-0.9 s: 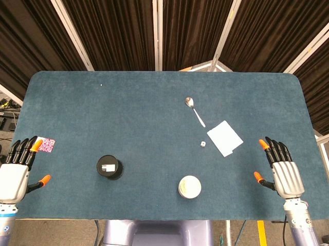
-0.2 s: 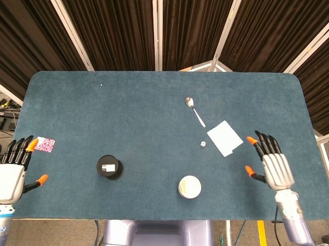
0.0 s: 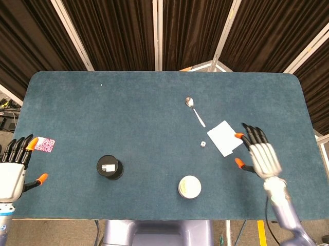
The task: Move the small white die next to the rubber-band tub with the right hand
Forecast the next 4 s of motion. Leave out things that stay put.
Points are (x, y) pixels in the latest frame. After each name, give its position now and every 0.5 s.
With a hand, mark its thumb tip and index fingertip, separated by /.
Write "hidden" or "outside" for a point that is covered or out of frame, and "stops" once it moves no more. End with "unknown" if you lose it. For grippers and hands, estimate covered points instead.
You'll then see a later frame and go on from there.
small white die: (203, 144) (203, 144) (203, 144) (203, 144) (203, 144) (204, 145) (201, 140) (195, 142) (172, 168)
right robot hand: (236, 159)/(235, 135) (209, 150)/(207, 133) (200, 150)/(198, 137) (202, 151)/(201, 138) (202, 149)/(202, 140) (203, 147)/(202, 142) (201, 143)/(199, 137) (206, 141)/(204, 130) (221, 150)/(218, 133)

